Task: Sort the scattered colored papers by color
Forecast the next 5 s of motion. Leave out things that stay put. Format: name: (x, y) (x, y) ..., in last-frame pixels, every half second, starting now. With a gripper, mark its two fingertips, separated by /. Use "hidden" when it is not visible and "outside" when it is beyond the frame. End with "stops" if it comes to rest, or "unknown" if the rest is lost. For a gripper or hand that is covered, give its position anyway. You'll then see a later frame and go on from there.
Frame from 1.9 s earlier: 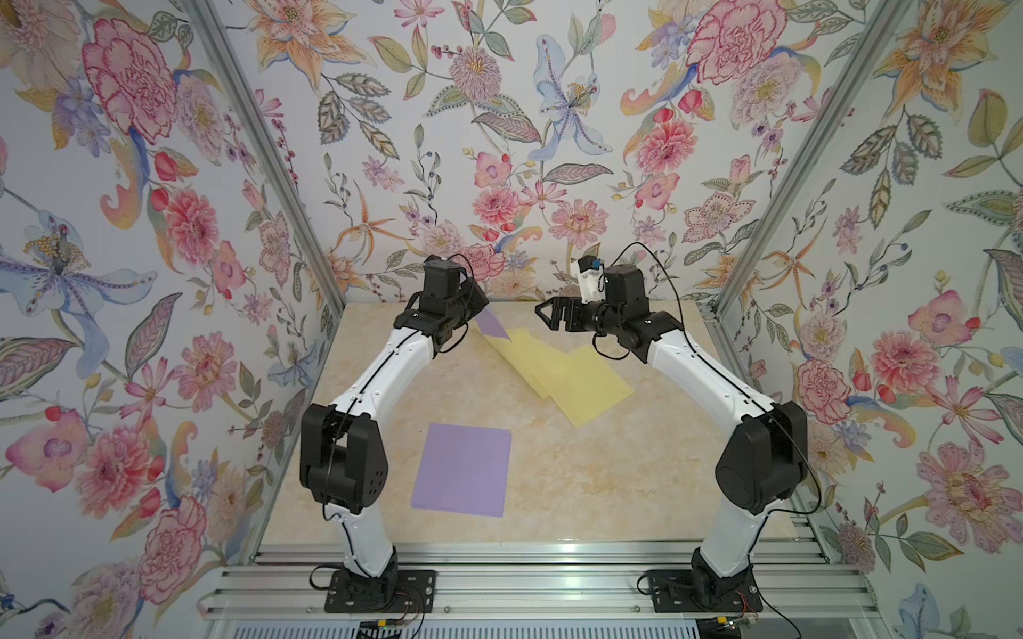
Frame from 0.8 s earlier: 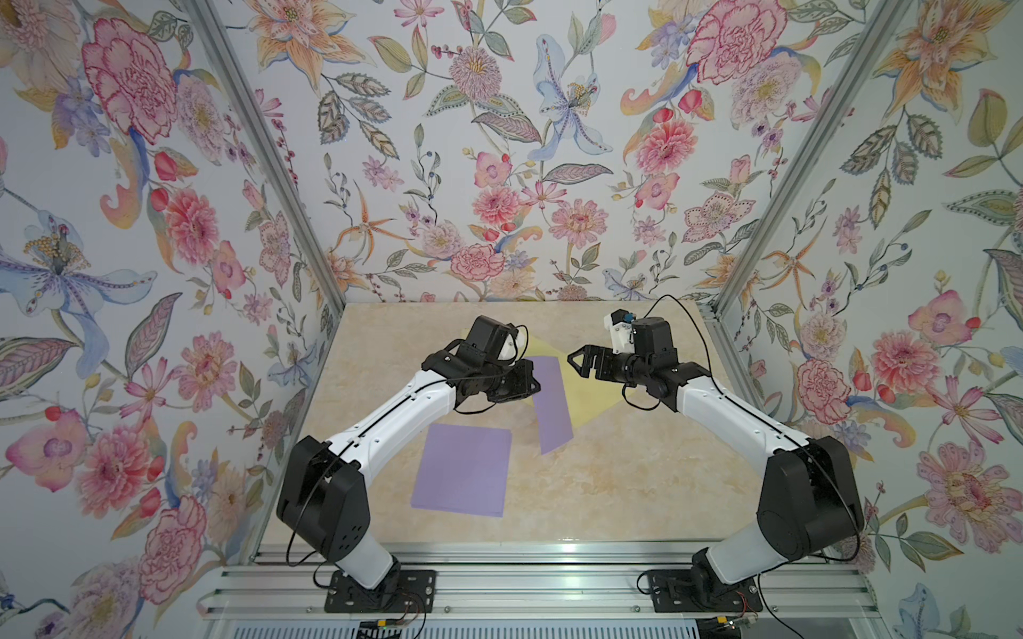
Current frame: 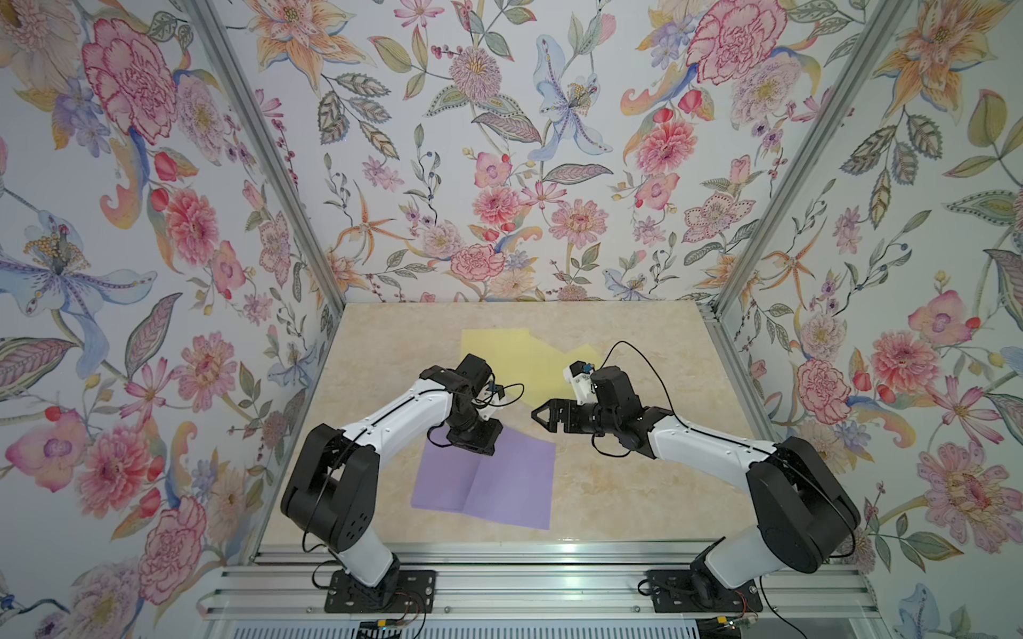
purple paper sheet: (511, 476) (500, 474) (488, 473) (478, 470) (475, 469) (473, 468) (465, 468) stops
robot's left gripper: (493, 453)/(493, 453) (479, 454)/(479, 454) (464, 455)/(464, 455) (461, 445)/(461, 445) (453, 442)/(454, 442) (451, 447)/(452, 447) stops
robot's right gripper: (533, 414)/(560, 416) (516, 439)/(544, 439) (500, 451)/(527, 449) (497, 449)/(524, 447) (492, 447)/(519, 445) (489, 449)/(515, 447) (487, 448)/(513, 446) (485, 448)/(511, 446) (481, 447)/(507, 446) (474, 449)/(500, 447) (473, 450)/(500, 449)

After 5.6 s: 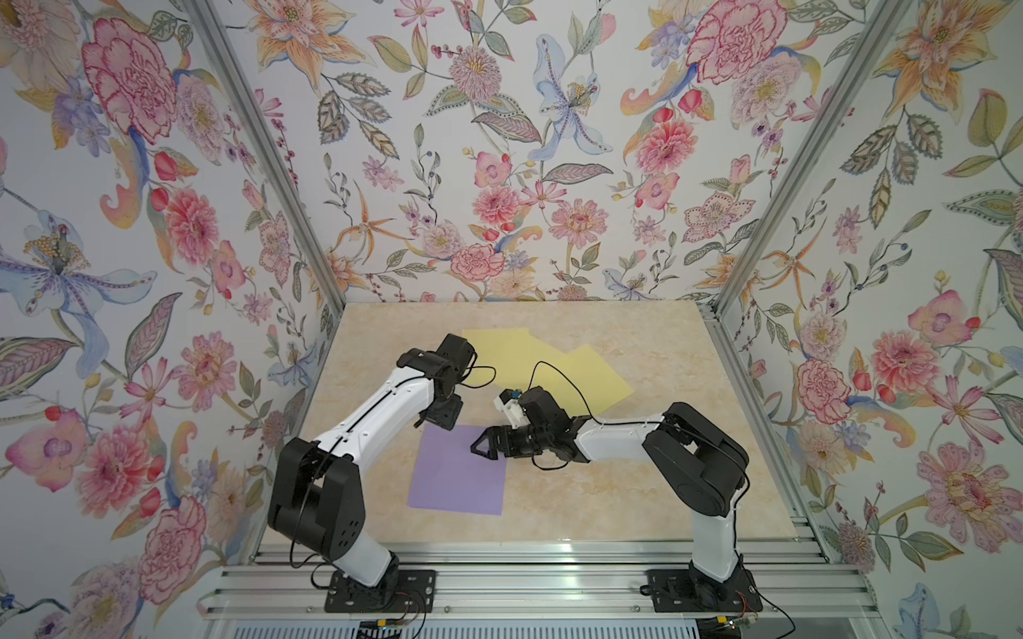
robot's left gripper: (412, 406)/(443, 420) (435, 363)/(469, 363) (496, 359)/(521, 353) (527, 364)/(551, 360) (530, 365)/(554, 360) (532, 372)/(556, 369) (533, 372)/(557, 369) (545, 373)/(568, 368) (567, 371)/(589, 364) (544, 366)/(569, 367) (525, 375)/(551, 377)
robot's right gripper: (472, 449)/(498, 448) (478, 405)/(506, 402) (574, 364)/(602, 372) (592, 375)/(618, 386) stops

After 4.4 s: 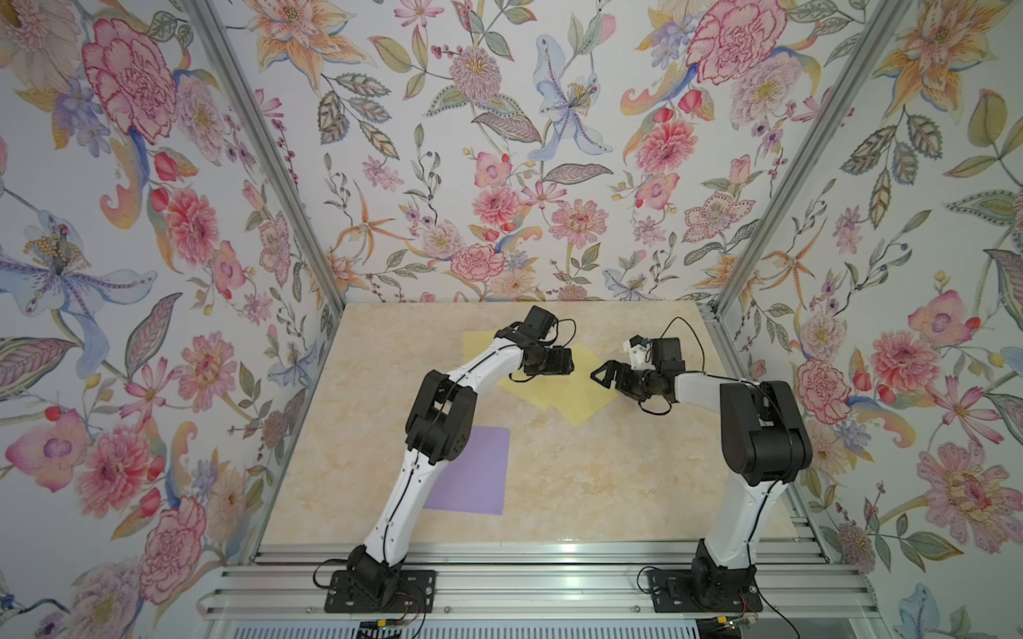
robot's left gripper: (549, 369)/(573, 368) (526, 374)/(552, 377) (524, 375)/(550, 377) (524, 376)/(550, 378) (525, 376)/(552, 378) (537, 377)/(563, 374) (561, 371)/(585, 361) (571, 366)/(592, 353) (568, 375)/(588, 363) (568, 371)/(577, 367) (573, 369)/(583, 365)
robot's right gripper: (591, 376)/(615, 387) (591, 376)/(615, 387) (590, 376)/(614, 387) (590, 376)/(613, 386) (590, 376)/(612, 386) (589, 376)/(611, 386) (589, 376)/(611, 386) (586, 376)/(608, 386) (572, 382)/(593, 391) (573, 383)/(597, 391) (590, 364)/(607, 373)

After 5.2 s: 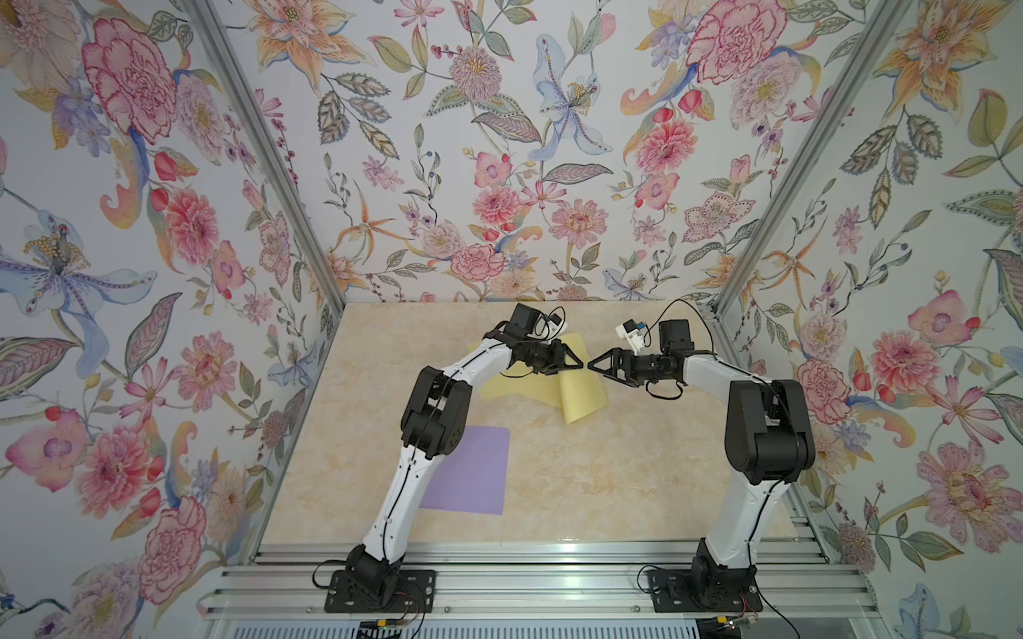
yellow paper sheet: (577, 377) (567, 379) (566, 381) (566, 382) (571, 380) (580, 374) (577, 408) (573, 442) (570, 471) stops
robot's left gripper: (575, 368)/(582, 364) (573, 367)/(578, 363) (573, 365)/(579, 362) (573, 366)/(579, 363) (568, 369)/(574, 366) (508, 336)/(524, 334) (495, 351)/(514, 351) (486, 348)/(507, 348) (486, 346)/(507, 346) (483, 345)/(505, 344) (533, 398)/(533, 398)
robot's right gripper: (589, 366)/(604, 374) (590, 375)/(598, 384) (579, 373)/(584, 378) (577, 378)/(579, 380) (580, 371)/(580, 372) (585, 363)/(585, 363) (577, 392)/(578, 392) (592, 448)/(592, 449) (593, 458)/(594, 458) stops

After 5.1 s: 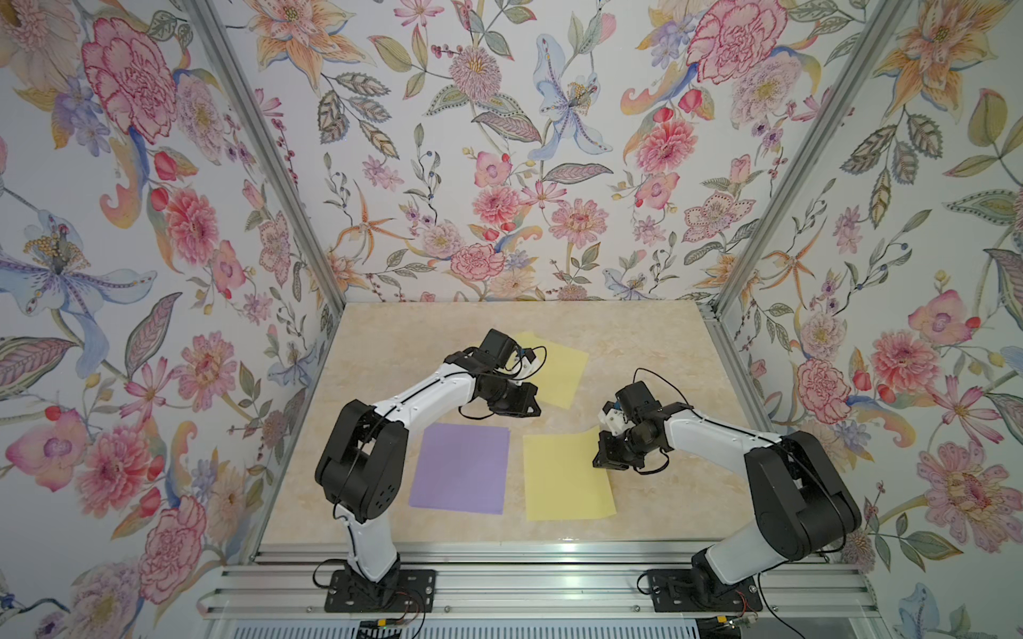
robot's left gripper: (539, 413)/(539, 413) (539, 449)/(539, 449) (531, 461)/(531, 461) (529, 462)/(529, 462) (529, 463)/(529, 463) (529, 463)/(529, 463) (549, 403)/(549, 403) (521, 373)/(521, 373) (503, 370)/(503, 370) stops
robot's right gripper: (594, 465)/(595, 465) (595, 465)/(596, 465) (594, 465)/(595, 465) (593, 465)/(594, 465) (593, 465)/(594, 465) (589, 421)/(628, 419) (573, 347)/(595, 353) (568, 340)/(588, 345) (567, 349)/(587, 355) (566, 349)/(585, 354) (555, 354)/(572, 359)

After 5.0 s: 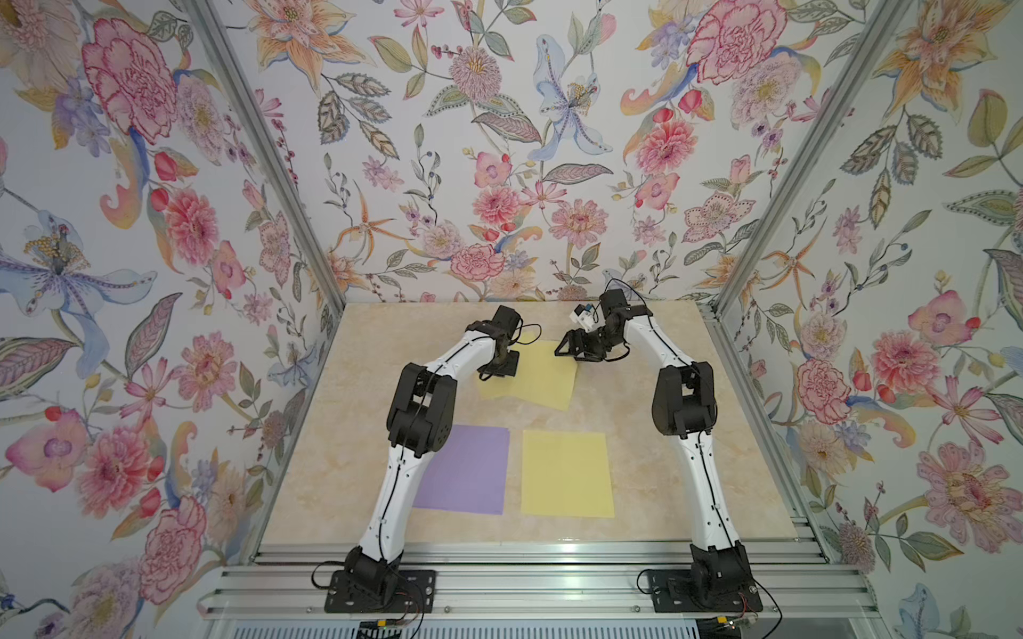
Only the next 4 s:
yellow paper sheet: (545, 372) (544, 371) (545, 364) (549, 353) stops
robot's left gripper: (501, 371)/(501, 371) (501, 371)/(501, 371) (498, 369)/(509, 371) (515, 364)/(532, 359) (546, 375)/(555, 361) (557, 395)/(558, 380) (565, 383)/(562, 368) (573, 390)/(570, 375) (559, 384)/(557, 373)
robot's right gripper: (555, 354)/(572, 359) (548, 362)/(559, 365) (556, 356)/(562, 358) (560, 330)/(566, 333) stops

